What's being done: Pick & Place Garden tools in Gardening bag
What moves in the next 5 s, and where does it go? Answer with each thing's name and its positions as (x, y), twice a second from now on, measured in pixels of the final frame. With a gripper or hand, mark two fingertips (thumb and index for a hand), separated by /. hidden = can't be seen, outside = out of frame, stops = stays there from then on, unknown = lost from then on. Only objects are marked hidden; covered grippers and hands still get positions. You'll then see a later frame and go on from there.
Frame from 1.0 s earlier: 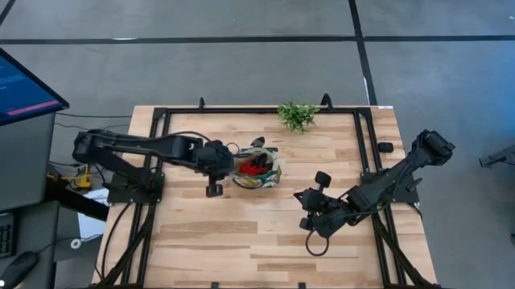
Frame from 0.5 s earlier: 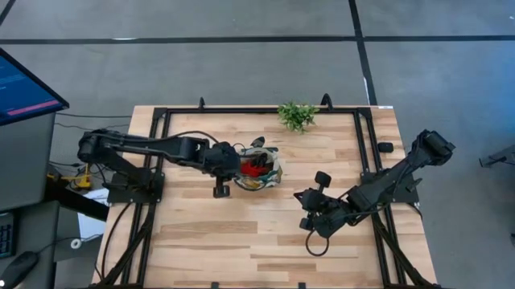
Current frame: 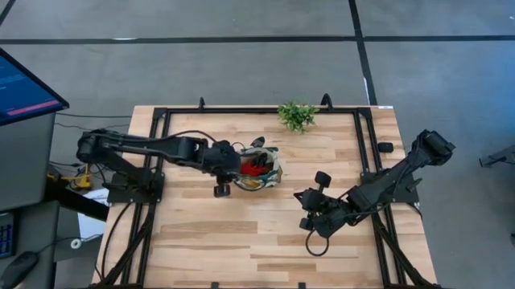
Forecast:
robot's left gripper: (236, 171)/(237, 176) (224, 149)/(225, 158) (208, 163)/(208, 164) (189, 163)/(189, 163) (184, 163)/(184, 163) (177, 160)/(177, 160) (183, 164)/(183, 165) (199, 176)/(199, 176) stops
robot's right gripper: (295, 195)/(295, 195) (294, 195)/(294, 195) (294, 192)/(294, 192) (303, 179)/(303, 179) (315, 164)/(315, 164) (331, 159)/(331, 159) (335, 162)/(335, 162) (324, 171)/(324, 171) stops

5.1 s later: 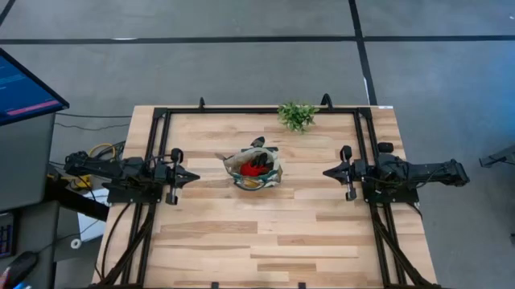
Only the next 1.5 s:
human hand: (0, 283)/(10, 268) (5, 277)/(14, 270) (9, 272)/(18, 271) (12, 269)/(21, 272)

